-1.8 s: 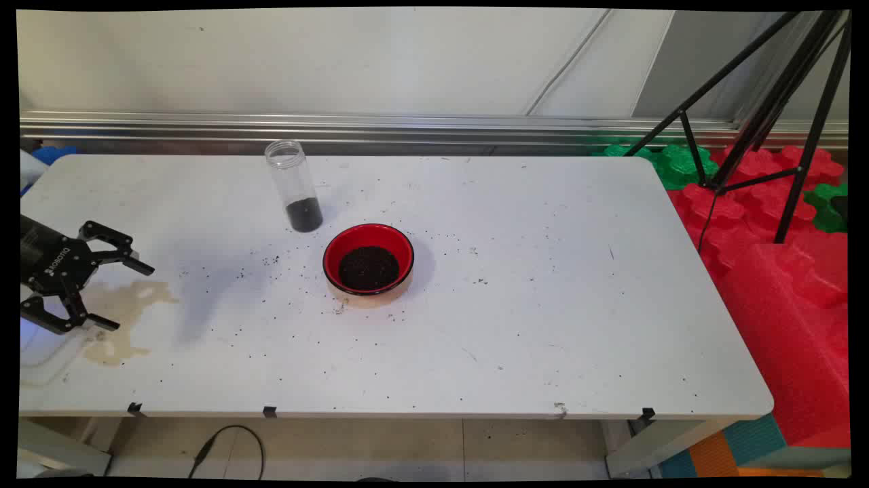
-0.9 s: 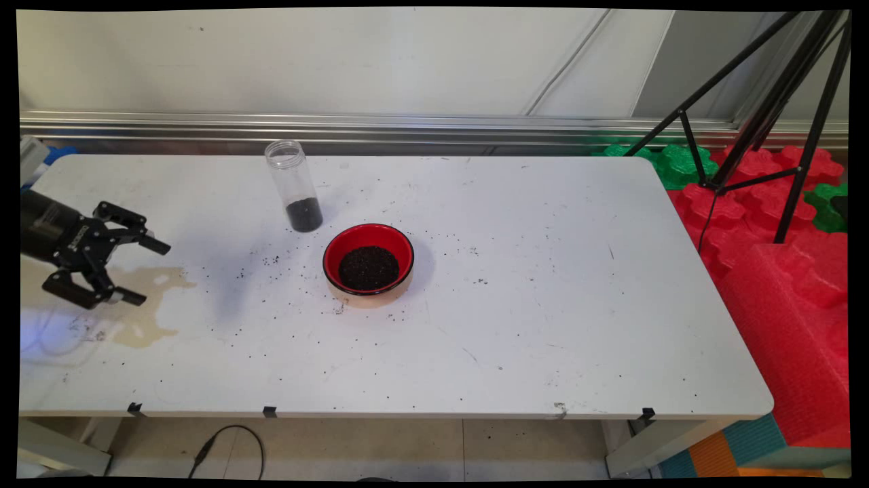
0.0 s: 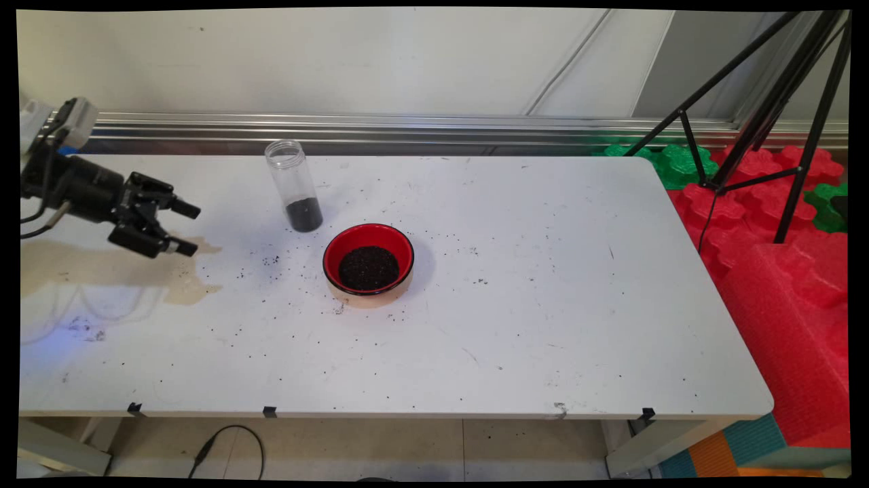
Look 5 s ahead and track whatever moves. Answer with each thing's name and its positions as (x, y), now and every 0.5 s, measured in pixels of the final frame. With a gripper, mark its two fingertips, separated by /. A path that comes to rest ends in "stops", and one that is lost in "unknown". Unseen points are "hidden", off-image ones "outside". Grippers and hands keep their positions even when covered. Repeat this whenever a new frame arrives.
clear plastic jar: (295, 186) (295, 186) (295, 186) (295, 186) (295, 186) (297, 185) (300, 184) (301, 183) (303, 176) (308, 165) (316, 149)
black two-finger gripper: (198, 213)/(194, 249) (223, 192)/(226, 225) (247, 178)/(254, 210) (271, 169)/(278, 204) (290, 166)/(296, 202) (301, 168)/(306, 204) (308, 171)/(312, 202) (313, 173)/(316, 197) (316, 167)/(319, 189) (320, 155)/(324, 178) (329, 139)/(333, 162)

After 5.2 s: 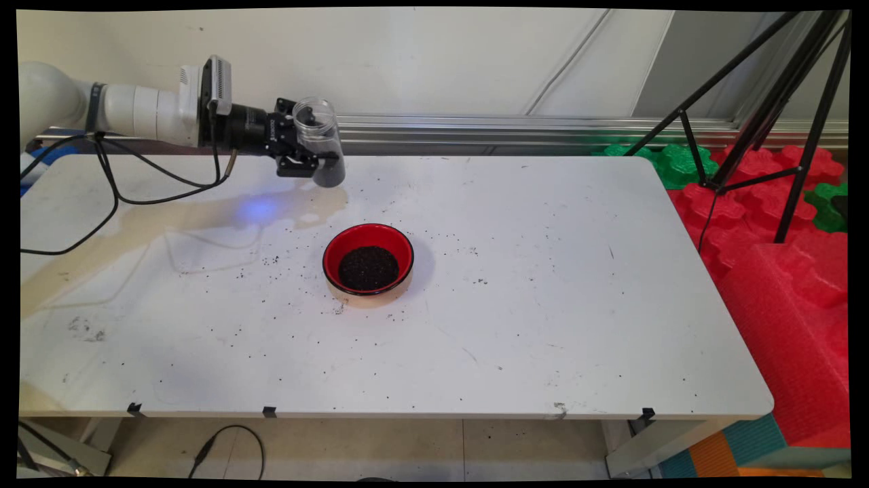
clear plastic jar: (320, 142) (331, 138) (342, 133) (346, 140) (349, 150) (352, 154) (356, 157) (358, 159) (362, 155) (365, 149) (368, 142)
black two-finger gripper: (333, 133)/(337, 156) (345, 130)/(348, 153) (357, 127)/(358, 150) (363, 135)/(362, 161) (367, 140)/(364, 168) (371, 143)/(367, 169) (376, 145)/(370, 168) (379, 145)/(372, 167) (382, 146)/(375, 165) (386, 143)/(379, 160) (389, 138)/(382, 156)

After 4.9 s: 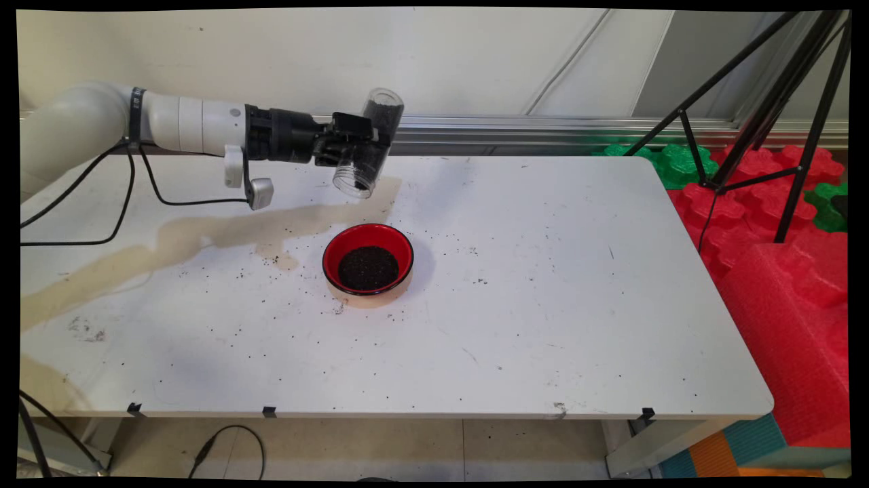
black two-finger gripper: (388, 138)/(382, 156) (392, 137)/(385, 154) (392, 137)/(385, 153) (392, 138)/(385, 152) (391, 138)/(384, 152) (390, 140)/(383, 151) (390, 141)/(383, 150) (389, 144)/(383, 150) (388, 149)/(384, 150) (389, 154)/(385, 150) (390, 157)/(386, 150)

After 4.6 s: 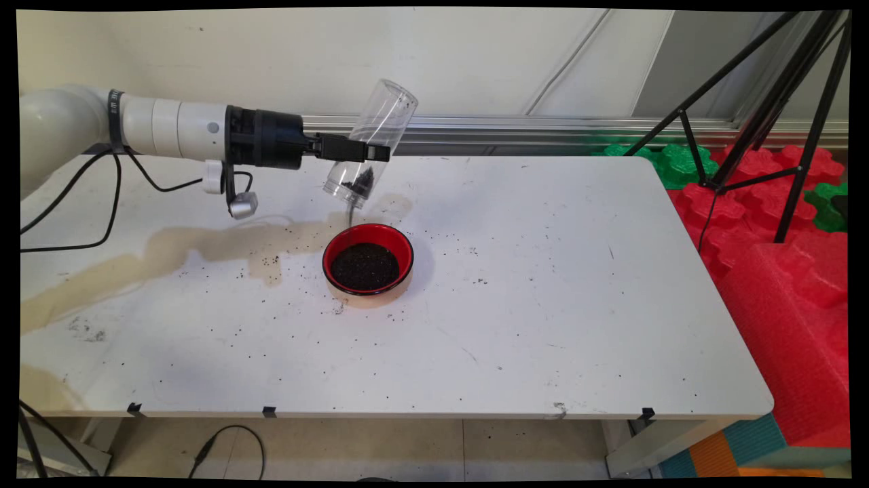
clear plastic jar: (371, 142) (371, 144) (372, 146) (372, 146) (371, 148) (370, 143) (367, 136) (362, 129) (357, 124) (354, 122) (350, 121)
black two-finger gripper: (390, 155)/(386, 150) (390, 157)/(386, 150) (390, 160)/(386, 149) (388, 161)/(385, 149) (388, 161)/(384, 150) (388, 155)/(384, 149) (388, 141)/(382, 148) (384, 125)/(378, 143) (380, 112)/(374, 138) (377, 105)/(371, 136) (375, 102)/(369, 137)

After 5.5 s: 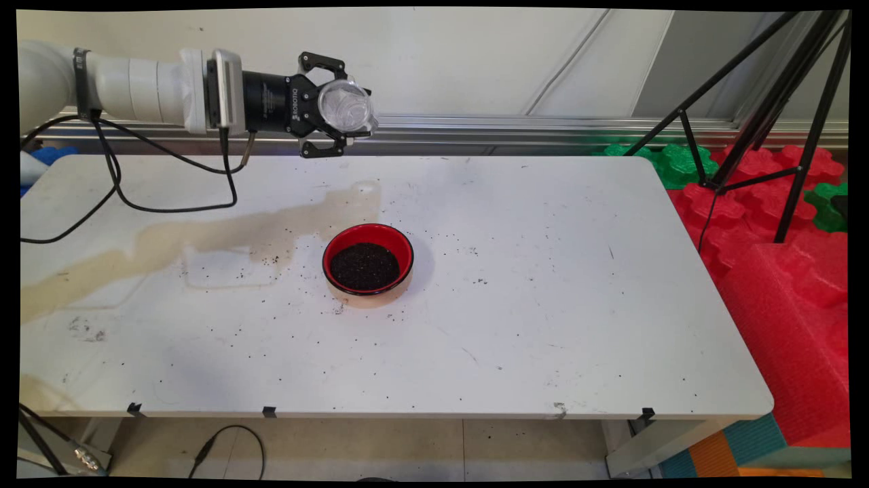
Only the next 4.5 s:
clear plastic jar: (348, 108) (344, 100) (339, 98) (334, 96) (328, 99) (321, 114) (313, 135) (308, 157) (308, 168) (308, 174)
black two-finger gripper: (371, 94)/(369, 133) (363, 87)/(368, 125) (357, 87)/(363, 120) (351, 88)/(358, 114) (344, 92)/(352, 113) (336, 107)/(344, 125) (327, 127)/(335, 144) (322, 150)/(328, 165) (319, 158)/(327, 176) (318, 164)/(326, 183)

